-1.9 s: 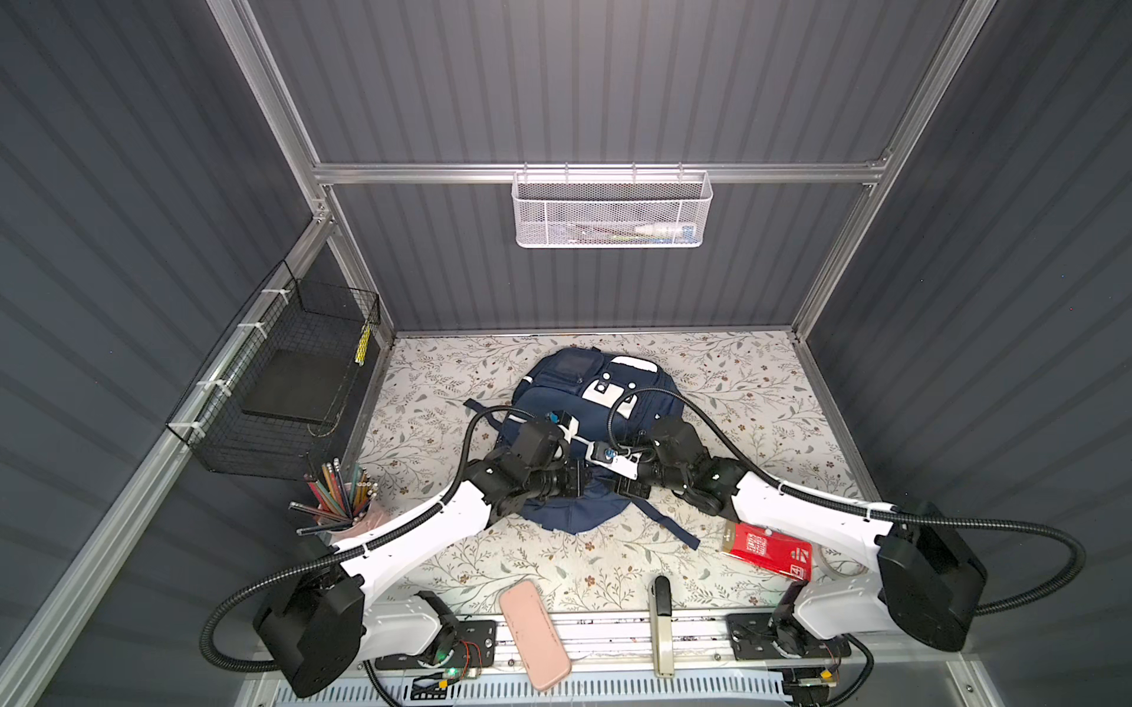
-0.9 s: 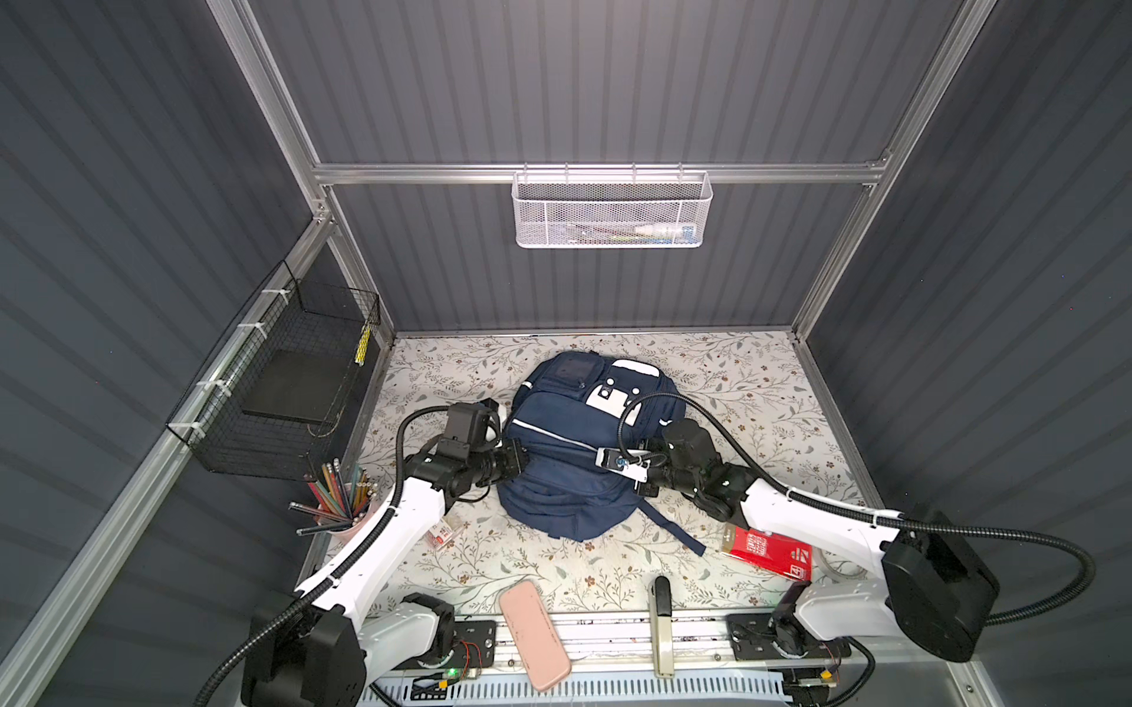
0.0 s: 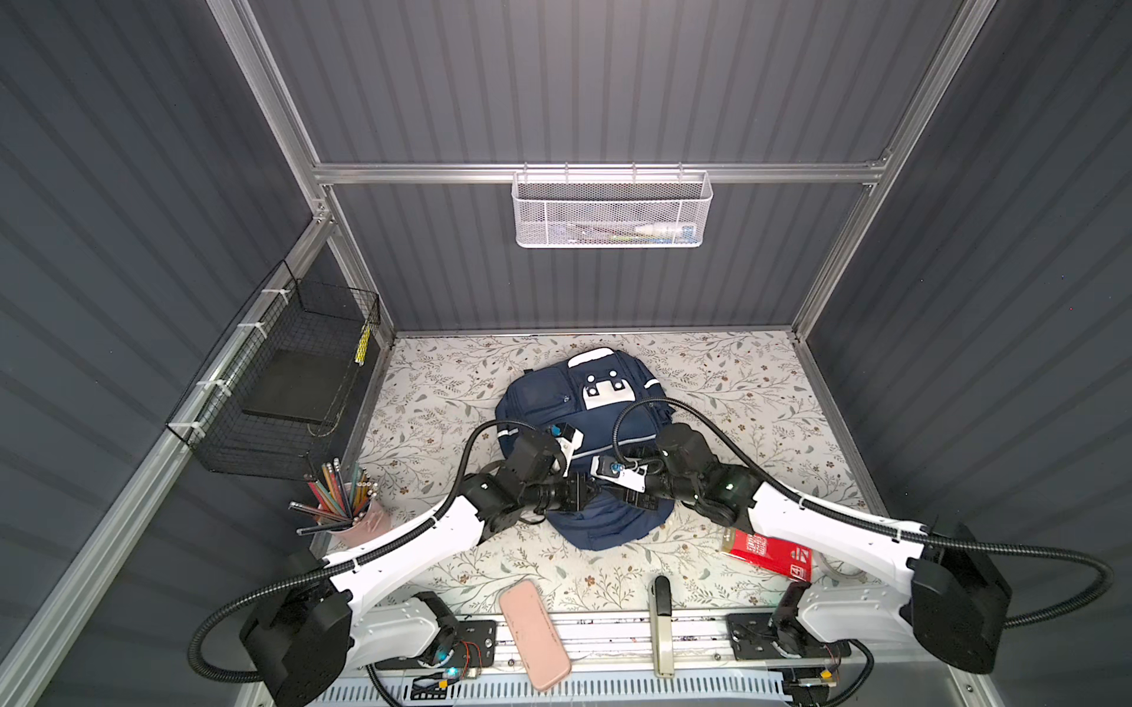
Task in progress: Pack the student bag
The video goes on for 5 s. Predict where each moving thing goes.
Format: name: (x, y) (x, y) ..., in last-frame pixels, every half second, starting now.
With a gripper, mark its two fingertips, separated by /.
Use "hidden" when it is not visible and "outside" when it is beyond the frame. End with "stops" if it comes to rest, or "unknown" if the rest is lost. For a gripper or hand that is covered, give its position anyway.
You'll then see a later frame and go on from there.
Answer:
navy blue backpack: (585, 445) (585, 446) (594, 449) (600, 451) stops
robot's left gripper: (596, 488)/(597, 488) (584, 483)/(585, 483) (551, 474)/(552, 474) (550, 468)/(551, 468) (582, 482)/(583, 482) (581, 481)/(582, 481) (567, 477)/(568, 477) (538, 455)/(566, 455) (567, 439)/(606, 451) (652, 441)/(688, 463) (699, 455)/(730, 476)
robot's right gripper: (603, 486)/(607, 461) (597, 471)/(597, 470) (609, 470)/(610, 470) (618, 467)/(619, 463) (623, 461)/(628, 443) (610, 468)/(611, 467) (615, 472)/(615, 471) (617, 481)/(623, 456) (675, 448)/(709, 445) (705, 532)/(740, 558) (726, 537)/(761, 573)

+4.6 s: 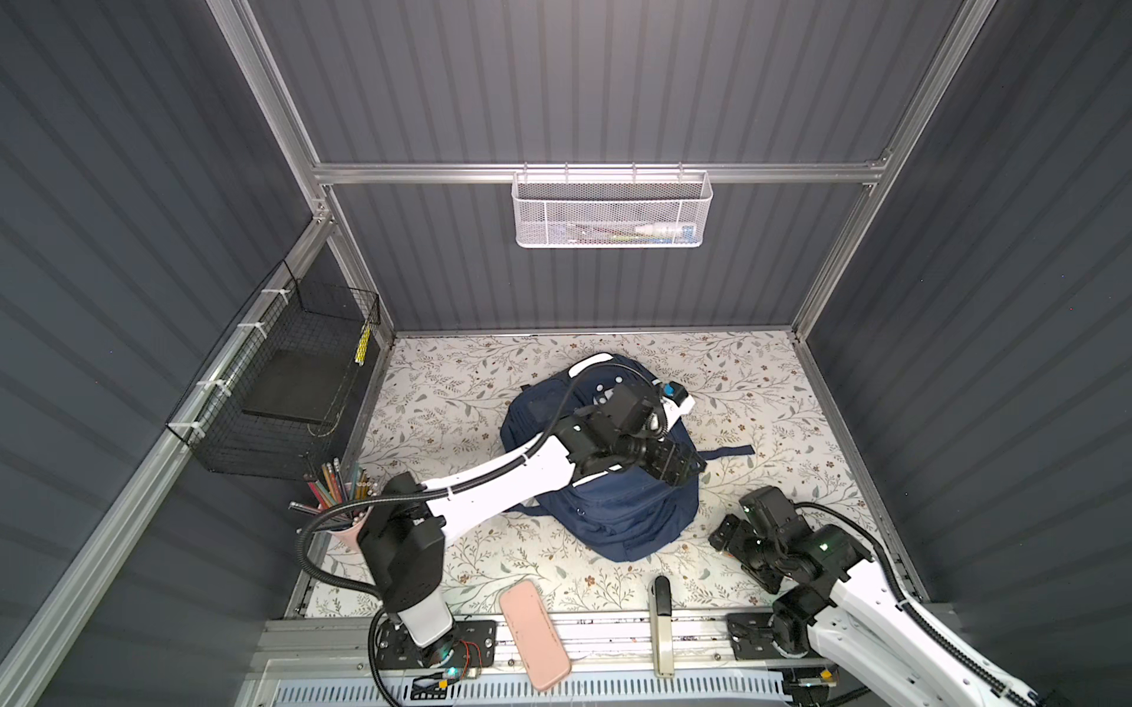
flat red box: hidden hidden hidden (771, 546) (772, 537) (770, 515) (764, 507) (751, 493) (743, 479) (739, 479) (736, 471)
robot's left gripper: (673, 446)/(704, 466) (700, 454)/(730, 475) (700, 465)/(726, 481) (699, 465)/(727, 479) (692, 461)/(721, 476) (690, 460)/(719, 472) (706, 462)/(729, 471) (716, 468)/(736, 477) stops
robot's right gripper: (711, 538)/(746, 566) (731, 535)/(767, 571) (717, 499)/(756, 526) (727, 531)/(765, 566) (733, 515)/(771, 547) (735, 473)/(773, 498) (759, 477)/(794, 507) (736, 445)/(759, 475) (744, 457)/(766, 489) (744, 476)/(757, 508) (743, 460)/(749, 481)

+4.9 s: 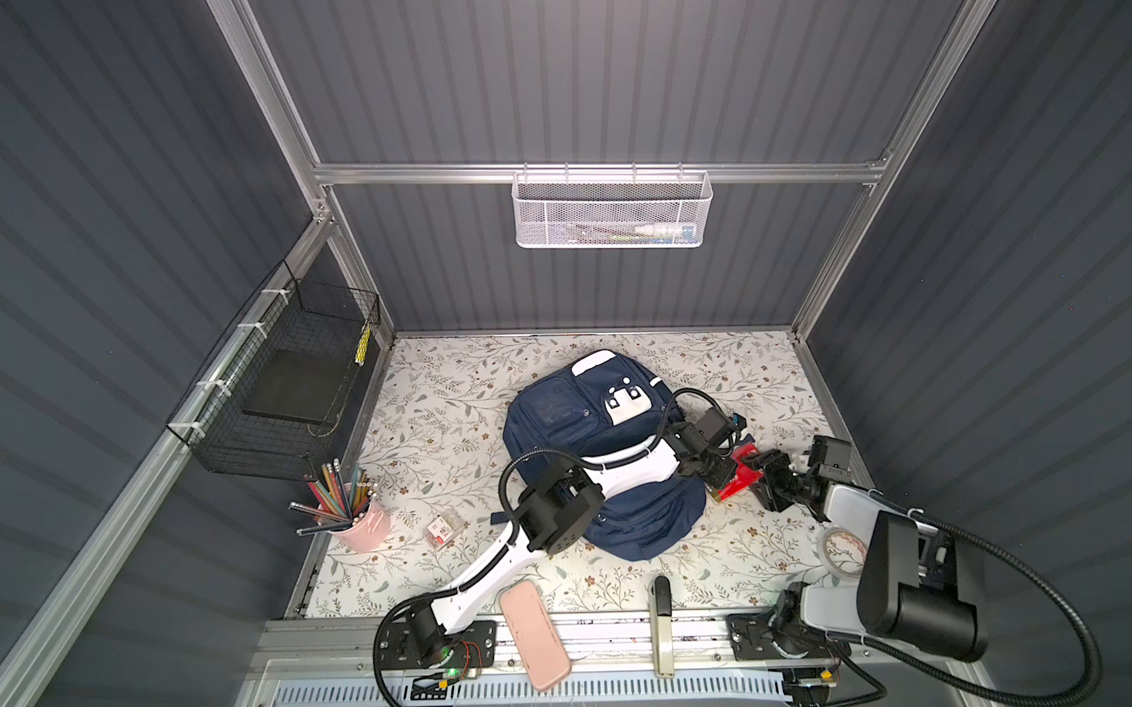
flat red box: (736, 472) (737, 468) (738, 465) (738, 462) (738, 460) (733, 457) (727, 455) (713, 460) (679, 474) hidden hidden
robot's left gripper: (723, 468)/(733, 476) (727, 468)/(736, 475) (727, 467)/(736, 471) (718, 452)/(738, 458) (680, 414)/(711, 435) (604, 452)/(629, 487) (601, 461)/(625, 500) (617, 477)/(618, 478) (622, 425)/(623, 425) (631, 429)/(632, 429) (638, 427)/(639, 428)
robot's right gripper: (742, 462)/(751, 486) (743, 466)/(746, 473) (743, 471)/(743, 471) (753, 465)/(753, 465) (753, 462)/(753, 462) (748, 458)/(748, 458) (744, 455)/(744, 455) (733, 455)/(733, 455) (690, 477)/(690, 477) (659, 442)/(659, 442) (629, 425)/(629, 425)

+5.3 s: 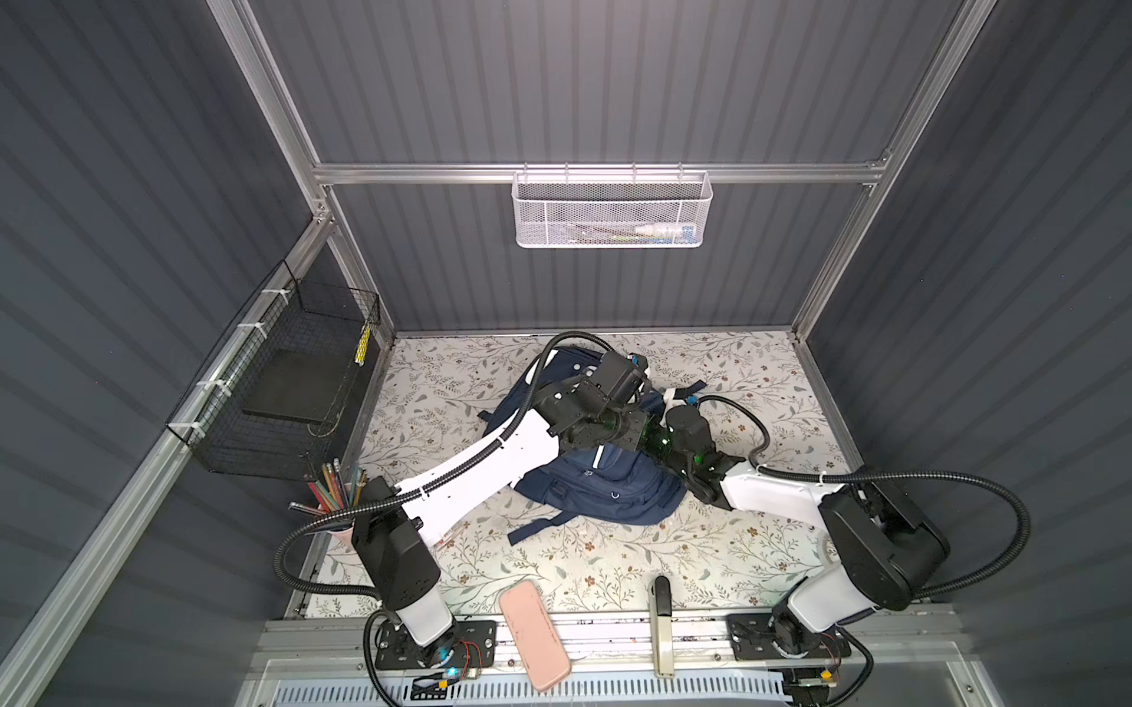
robot's left gripper: (635, 425)/(636, 425) (641, 427)/(656, 432) (579, 439)/(620, 437) (565, 457)/(589, 446) (584, 454)/(586, 453) (588, 452)/(589, 451) (587, 452)/(589, 451) (574, 451)/(575, 450) (567, 450)/(568, 449) (523, 434)/(551, 415) (540, 475)/(560, 455)
robot's right gripper: (622, 416)/(628, 422) (650, 438)/(663, 449) (657, 488)/(684, 499) (597, 495)/(632, 495) (579, 491)/(611, 495) (599, 478)/(613, 481) (611, 478)/(611, 478) (650, 472)/(651, 472) (648, 464)/(649, 464) (586, 482)/(587, 481) (559, 477)/(560, 476)

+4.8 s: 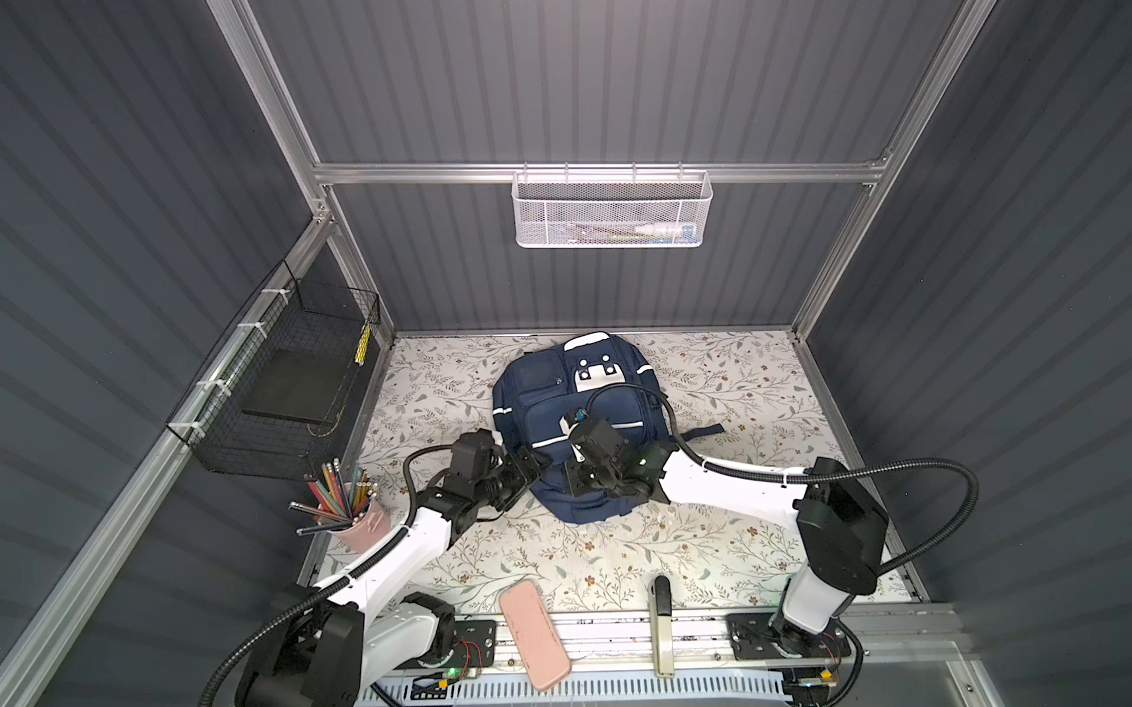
robot's left gripper: (530, 482)/(551, 460) (554, 464)/(554, 464) (544, 463)/(545, 462) (539, 454)/(540, 453) (484, 427)/(516, 405) (545, 456)/(553, 446) (547, 452)/(547, 451) (554, 446)/(557, 443) (529, 429)/(554, 410) (457, 426)/(501, 420) (432, 435)/(475, 433)
robot's right gripper: (562, 471)/(563, 471) (569, 483)/(570, 483) (629, 464)/(630, 463) (642, 456)/(642, 456) (577, 486)/(578, 486) (561, 484)/(562, 484) (597, 472)/(597, 472) (613, 456)/(613, 455) (645, 447)/(673, 437) (734, 433)/(779, 443) (753, 440)/(798, 451)

